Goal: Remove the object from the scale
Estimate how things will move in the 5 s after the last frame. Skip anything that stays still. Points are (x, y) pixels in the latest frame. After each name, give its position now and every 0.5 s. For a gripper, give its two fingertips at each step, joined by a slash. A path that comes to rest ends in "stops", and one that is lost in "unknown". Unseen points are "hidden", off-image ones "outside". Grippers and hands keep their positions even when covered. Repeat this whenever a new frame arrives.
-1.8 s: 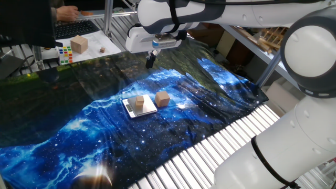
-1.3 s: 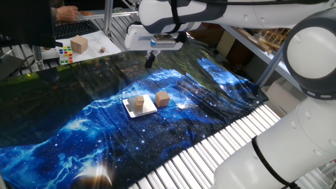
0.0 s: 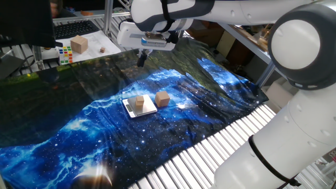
gripper: (140, 66)/(140, 66) (137, 65)/(137, 65) (137, 65)/(137, 65) (136, 65)/(136, 65) (137, 65)/(137, 65) (139, 67)/(139, 67) (140, 69)/(140, 69) (139, 75)/(139, 75) (138, 77)/(138, 77) (135, 84)/(135, 84) (134, 87)/(134, 87)

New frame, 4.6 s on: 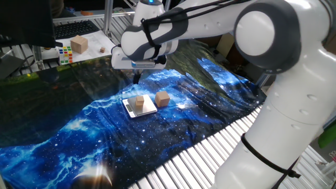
gripper: (135, 84)/(135, 84) (134, 88)/(134, 88) (133, 91)/(133, 91) (133, 91)/(133, 91) (133, 91)/(133, 91) (134, 93)/(134, 93) (137, 95)/(137, 95) (140, 96)/(140, 96) stops

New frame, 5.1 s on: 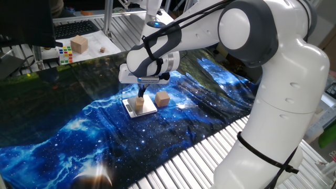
gripper: (140, 97)/(140, 97) (140, 97)/(140, 97) (140, 97)/(140, 97) (149, 99)/(130, 99) (148, 100)/(130, 100) (147, 101)/(129, 102) (147, 101)/(129, 102) (147, 101)/(129, 102) (147, 101)/(129, 102) (147, 101)/(129, 102) (141, 102)/(136, 102)

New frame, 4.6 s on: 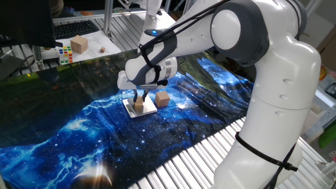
small wooden cube: (139, 101) (140, 98) (142, 96) (142, 93) (138, 88) (135, 84) (133, 83) (132, 84) (131, 86) (131, 87) (130, 89)
gripper: (147, 101)/(129, 102) (142, 101)/(136, 102) (144, 99)/(138, 99) (145, 95)/(139, 95) (141, 89)/(135, 89) (137, 86)/(132, 86) (134, 84)/(129, 85) (133, 86)/(128, 86) stops

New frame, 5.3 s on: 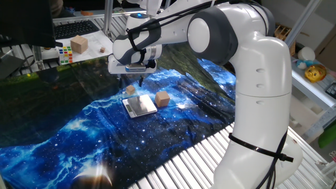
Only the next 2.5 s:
gripper: (132, 87)/(127, 87) (138, 86)/(121, 87) (140, 84)/(122, 85) (143, 85)/(124, 86) (146, 89)/(127, 91) (148, 90)/(129, 92)

